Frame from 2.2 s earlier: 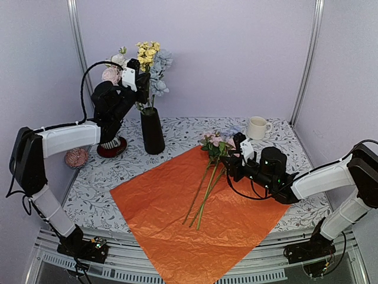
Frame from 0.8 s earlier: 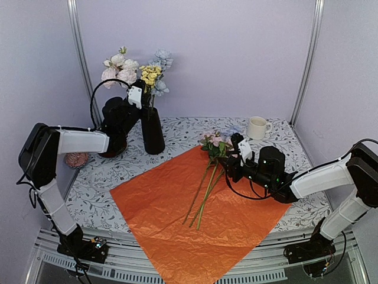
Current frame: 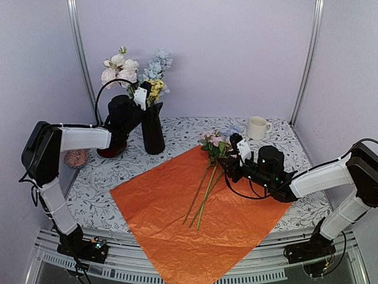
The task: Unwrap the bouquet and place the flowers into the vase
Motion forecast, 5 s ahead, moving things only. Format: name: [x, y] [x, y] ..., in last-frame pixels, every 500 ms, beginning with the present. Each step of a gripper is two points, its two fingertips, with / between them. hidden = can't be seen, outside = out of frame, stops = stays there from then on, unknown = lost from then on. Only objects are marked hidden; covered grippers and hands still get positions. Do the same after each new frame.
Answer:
pink rose stem with dark leaves: [206, 169] [206, 169] [206, 169] [206, 169] [206, 169] [206, 169] [206, 169] [206, 169] [205, 168] [200, 150] [186, 131]
robot's left gripper: [148, 98]/[161, 104] [135, 103]/[154, 108] [126, 115]/[143, 117] [122, 137]/[138, 139] [122, 153]/[138, 156] [126, 153]/[140, 158] [127, 155]/[140, 161] [126, 156]/[139, 162] [125, 157]/[139, 164] [128, 158]/[139, 166] [148, 156]/[154, 164]
robot's right gripper: [218, 159]/[225, 153] [217, 160]/[224, 154] [217, 160]/[224, 155] [219, 159]/[227, 154] [229, 153]/[236, 154] [215, 173]/[222, 176] [200, 178]/[207, 180] [197, 182]/[204, 184] [199, 183]/[200, 183] [203, 166]/[203, 166] [187, 162]/[188, 162]

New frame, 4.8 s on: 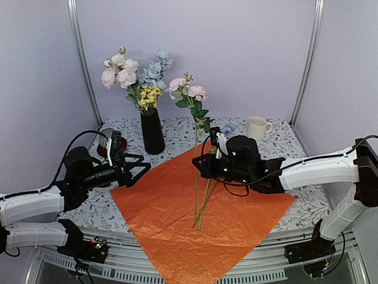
pink rose stem with dark leaves: [193, 133] [170, 125] [157, 123] [153, 123] [143, 115] [125, 102] [113, 92] [107, 75] [106, 62] [109, 62] [115, 65]
robot's left gripper: [144, 158]/[150, 166] [162, 153]/[165, 158] [172, 156]/[173, 159] [172, 155]/[172, 155] [165, 149]/[166, 149] [142, 132]/[143, 132] [130, 119]/[130, 119] [126, 98]/[126, 98] [123, 71]/[124, 71] [126, 72]/[126, 72] [127, 76]/[127, 76]
robot's right gripper: [193, 161]/[194, 161] [176, 166]/[176, 165] [169, 170]/[170, 169] [167, 171]/[170, 168] [172, 182]/[181, 172] [187, 167]/[209, 152] [219, 138]/[242, 129] [223, 155]/[245, 144] stops

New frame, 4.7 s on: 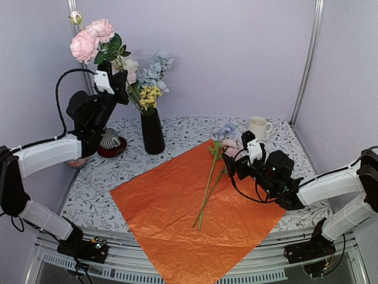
pink rose stem with dark leaves: [110, 62] [120, 68] [131, 78] [135, 86] [136, 93] [136, 95] stops
robot's left gripper: [124, 72]/[125, 72] [132, 80]/[132, 81] [140, 94]/[141, 94] [146, 103]/[146, 103] [141, 106]/[148, 106] [137, 99]/[144, 99] [138, 98]/[143, 98] [136, 111]/[142, 111] [126, 119]/[137, 119] [118, 139]/[134, 138] [123, 150]/[139, 152]
robot's right gripper: [223, 154]/[245, 143] [222, 155]/[244, 143] [222, 156]/[243, 144] [221, 157]/[242, 145] [221, 157]/[242, 145] [220, 158]/[241, 145] [218, 158]/[240, 145] [218, 159]/[239, 146] stops

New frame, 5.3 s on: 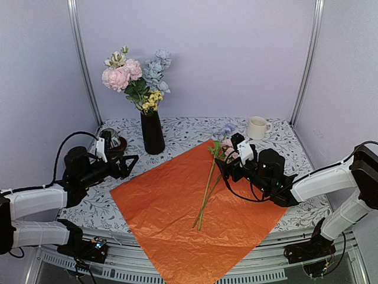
pink peony stem with pale leaves: [220, 175] [220, 175] [220, 175] [220, 175] [220, 175] [220, 175] [220, 175] [220, 175] [220, 175] [220, 173] [219, 162]
single blue flower stem: [212, 169] [212, 169] [212, 169] [212, 169] [212, 169] [212, 169] [212, 169] [212, 169] [212, 169] [205, 169] [199, 169]
robot's right gripper: [215, 159]/[236, 146] [215, 160]/[235, 146] [214, 159]/[235, 146] [214, 159]/[235, 146] [213, 157]/[231, 153] [214, 169]/[224, 171] [213, 177]/[223, 179] [210, 179]/[218, 181] [212, 183]/[218, 186] [214, 185]/[215, 185] [220, 169]/[221, 170]

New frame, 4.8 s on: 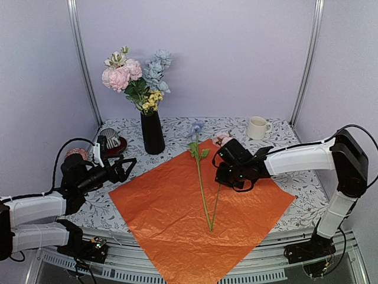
pink peony stem with pale leaves: [220, 172] [217, 151] [196, 141] [177, 136] [159, 124] [140, 109] [144, 88] [154, 64] [161, 60] [156, 79] [155, 92]
robot's left gripper: [123, 156]/[136, 160] [137, 161]/[144, 165] [172, 155]/[175, 160] [181, 155]/[182, 162] [182, 157]/[182, 159] [171, 147]/[172, 147] [140, 88]/[141, 88] [154, 67]/[155, 68] [155, 74]/[156, 75] [154, 95]/[155, 96] [150, 104]/[155, 106]
robot's right gripper: [220, 179]/[221, 180] [216, 169]/[216, 169] [188, 167]/[188, 166] [181, 168]/[181, 167] [177, 172]/[179, 170] [184, 172]/[192, 165] [226, 140]/[237, 136] [234, 142]/[244, 137] [231, 146]/[241, 142] [229, 149]/[239, 144] [229, 149]/[239, 144]

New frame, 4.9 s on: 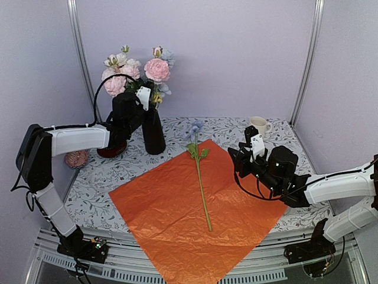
pink peony stem with pale leaves: [155, 90] [155, 99] stops
single blue flower stem: [199, 169] [199, 169] [199, 169] [199, 169] [199, 169] [198, 167] [197, 162] [198, 175] [199, 178] stops
robot's left gripper: [151, 103]/[155, 105] [146, 112]/[155, 115] [132, 124]/[144, 127] [133, 148]/[144, 152] [134, 152]/[145, 156] [134, 152]/[144, 156] [135, 152]/[145, 156] [155, 160]/[163, 165] [165, 154]/[172, 158] [158, 150]/[167, 154] [156, 150]/[166, 155]
robot's right gripper: [229, 149]/[239, 144] [227, 152]/[237, 147] [214, 161]/[223, 158] [199, 182]/[209, 179] [200, 205]/[210, 203] [201, 204]/[204, 203] [208, 188]/[209, 188] [223, 176]/[224, 176] [221, 163]/[228, 162] [217, 195]/[225, 192] [215, 211]/[224, 208]

